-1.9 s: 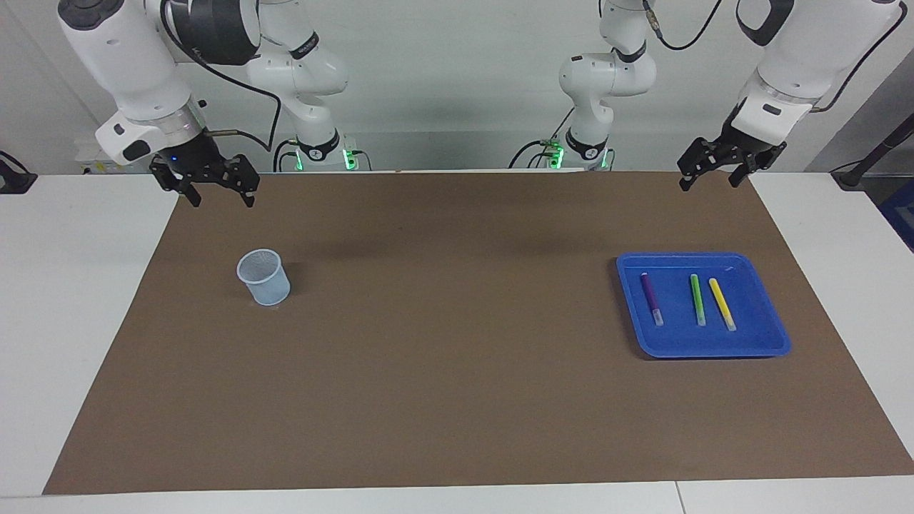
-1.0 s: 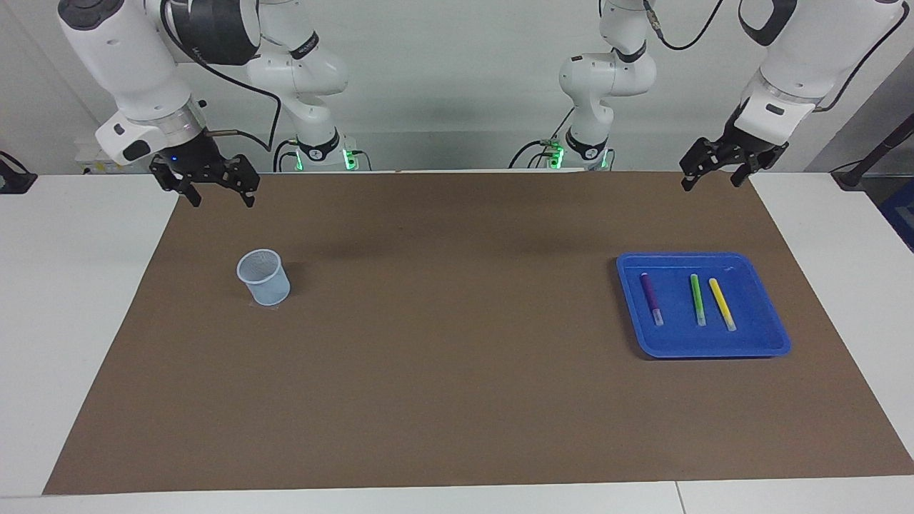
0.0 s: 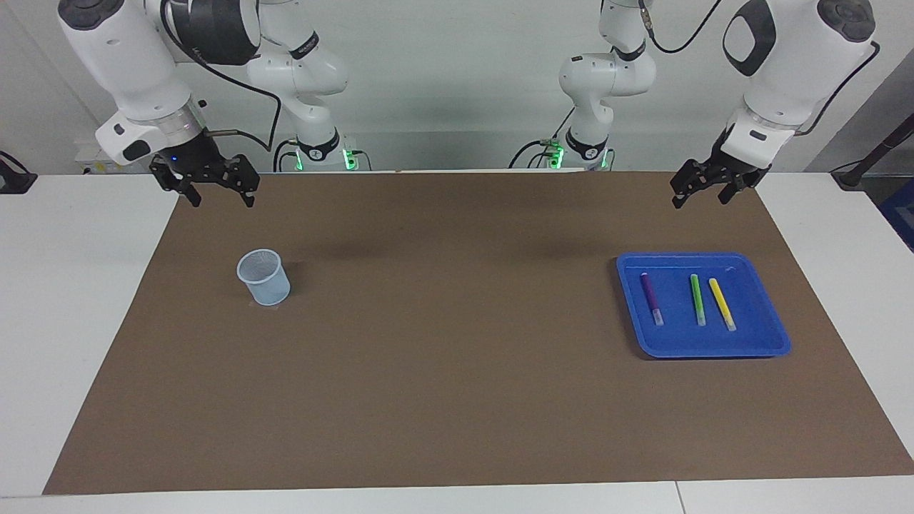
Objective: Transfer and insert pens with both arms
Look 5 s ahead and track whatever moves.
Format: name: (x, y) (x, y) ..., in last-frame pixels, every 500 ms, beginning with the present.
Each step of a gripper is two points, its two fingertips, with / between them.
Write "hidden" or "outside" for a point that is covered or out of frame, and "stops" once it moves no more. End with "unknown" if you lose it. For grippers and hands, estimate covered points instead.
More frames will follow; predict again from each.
purple pen: (651, 298) (651, 298) (651, 298) (651, 298) (651, 298) (651, 298) (651, 298) (652, 298) (655, 297) (661, 285) (651, 273)
robot's left gripper: (681, 203)/(724, 198) (666, 224)/(707, 223) (672, 251)/(712, 251) (664, 280)/(703, 279) (652, 304)/(688, 303) (649, 312)/(682, 311) (647, 311)/(673, 311) (654, 310)/(663, 310) (655, 309)/(662, 309) (661, 298)/(668, 297) (647, 281)/(652, 278)

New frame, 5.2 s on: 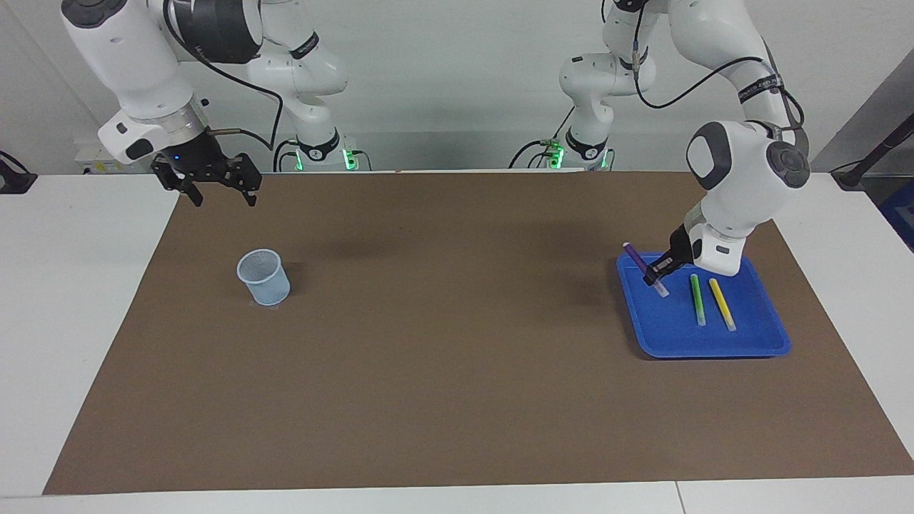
purple pen: (646, 270) (601, 241) (574, 230) (545, 219) (536, 212) (531, 205) stops
robot's left gripper: (639, 273)/(643, 269) (607, 253)/(608, 247) (576, 241)/(576, 235) (556, 233)/(556, 226) (542, 224)/(542, 218) (537, 216)/(537, 210) stops
robot's right gripper: (214, 204)/(264, 202) (267, 202)/(316, 193) (311, 191)/(353, 180) (351, 178)/(389, 174) (409, 184)/(445, 177) (462, 184)/(499, 174) (491, 191)/(529, 181) (500, 199)/(528, 192) (510, 194)/(532, 189) stops

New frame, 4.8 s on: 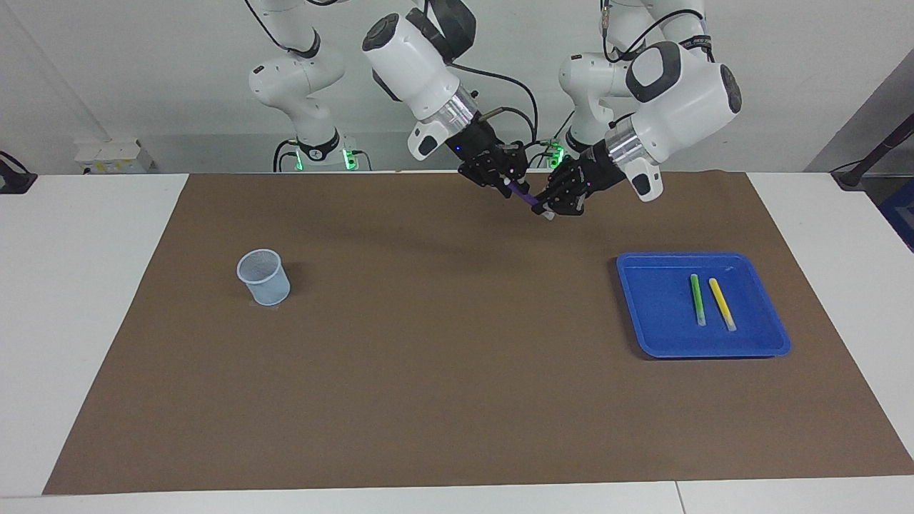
purple pen: (528, 198) (527, 198) (526, 200) (507, 211) (386, 227) (304, 226) (270, 241) (265, 264) (267, 275) stops
robot's left gripper: (535, 211)/(535, 205) (534, 211)/(534, 204) (534, 213)/(533, 201) (547, 213)/(546, 193) (582, 212)/(593, 203) (662, 218)/(680, 217) (701, 237)/(723, 239) (703, 266)/(724, 269) (699, 289)/(720, 292) (695, 305)/(716, 308) (691, 306)/(712, 309)
robot's right gripper: (511, 196)/(527, 192) (517, 194)/(525, 192) (517, 195)/(524, 194) (482, 214)/(489, 212) (354, 237)/(362, 234) (278, 228)/(287, 224) (253, 250)/(261, 245) (265, 265)/(272, 260) (256, 265)/(273, 255) (262, 231)/(301, 207) (335, 213)/(375, 204)

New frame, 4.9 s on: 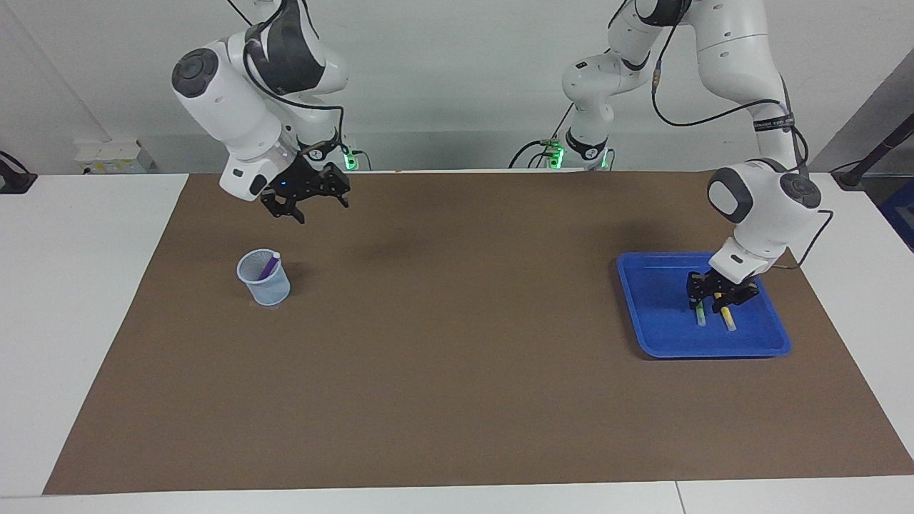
green pen: (697, 300) (697, 300) (699, 300) (696, 292) (664, 272) (610, 245) (577, 217) (564, 204) (552, 192) stops
robot's left gripper: (693, 307)/(714, 310) (690, 304)/(710, 306) (697, 305)/(704, 306) (696, 299)/(702, 299) (662, 281)/(667, 278) (612, 255)/(614, 250) (580, 226)/(580, 220) (566, 208)/(565, 202) (552, 199)/(552, 192) stops
robot's right gripper: (321, 217)/(361, 205) (362, 207)/(399, 205) (390, 204)/(423, 202) (414, 197)/(446, 192) (417, 202)/(447, 196) (447, 198)/(475, 192) (496, 182)/(521, 172) (513, 184)/(539, 174) (533, 190)/(557, 180) (538, 188)/(559, 179) (540, 190)/(555, 184)

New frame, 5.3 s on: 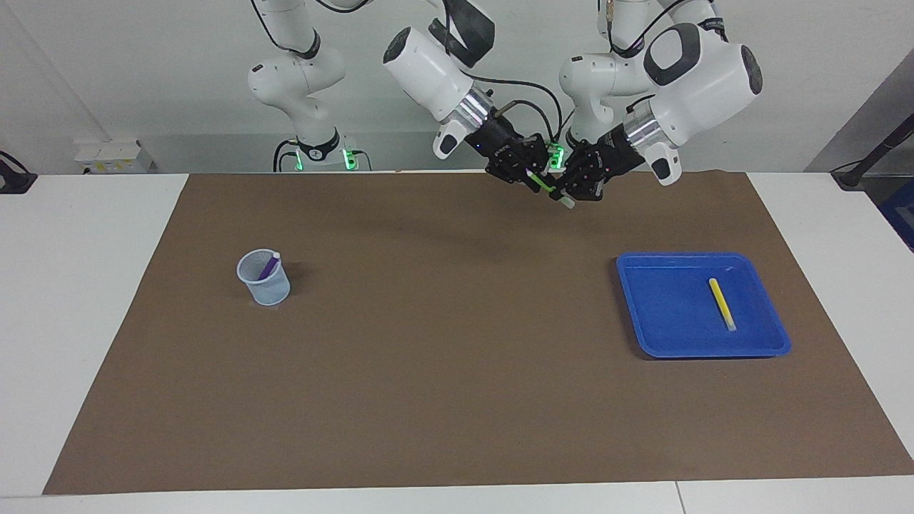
green pen: (550, 190) (550, 191) (529, 208) (435, 236) (333, 240) (268, 245) (262, 255) (263, 261) (273, 273) stops
robot's left gripper: (552, 197)/(552, 191) (552, 198)/(551, 189) (556, 196)/(555, 182) (586, 196)/(596, 190) (664, 203)/(681, 202) (699, 229)/(721, 230) (714, 265)/(735, 264) (714, 294)/(734, 293) (711, 306)/(731, 305) (718, 308)/(738, 307) (726, 310)/(733, 310)
robot's right gripper: (544, 189)/(551, 186) (543, 190)/(550, 187) (519, 209)/(526, 207) (428, 240)/(436, 238) (315, 244)/(324, 240) (255, 249)/(263, 244) (256, 256)/(263, 251) (257, 260)/(265, 254) (251, 262)/(284, 239) (304, 251)/(342, 227) (328, 243)/(366, 222)

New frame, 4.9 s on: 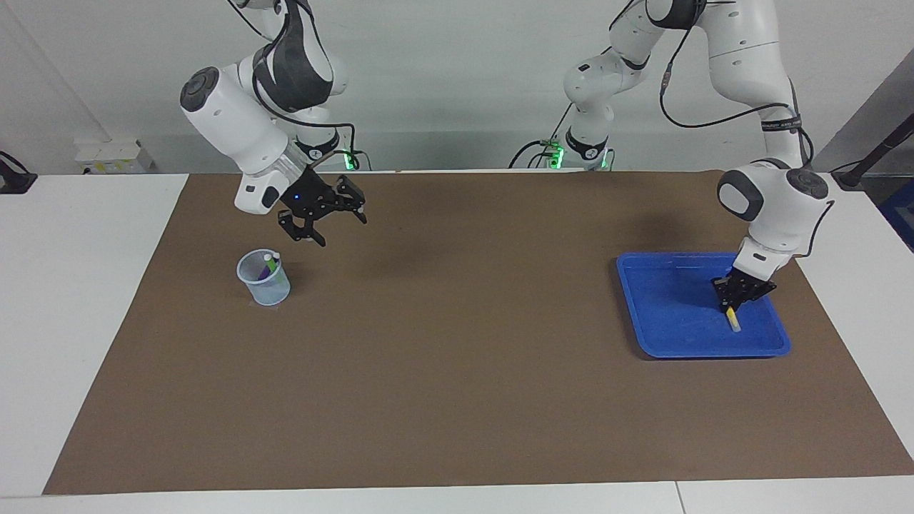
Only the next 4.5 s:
yellow pen: (727, 306) (726, 304) (688, 280) (644, 259) (599, 238) (568, 216) (556, 203) stops
robot's left gripper: (726, 310)/(733, 310) (724, 303)/(731, 303) (689, 287)/(694, 284) (638, 266)/(639, 261) (586, 242)/(585, 235) (566, 220)/(565, 214) (558, 210)/(558, 204) stops
robot's right gripper: (326, 244)/(364, 223) (352, 233)/(386, 219) (395, 224)/(427, 215) (439, 215)/(468, 207) (491, 199)/(517, 191) (530, 198)/(558, 188) (537, 205)/(564, 195) (543, 207)/(562, 200) stops

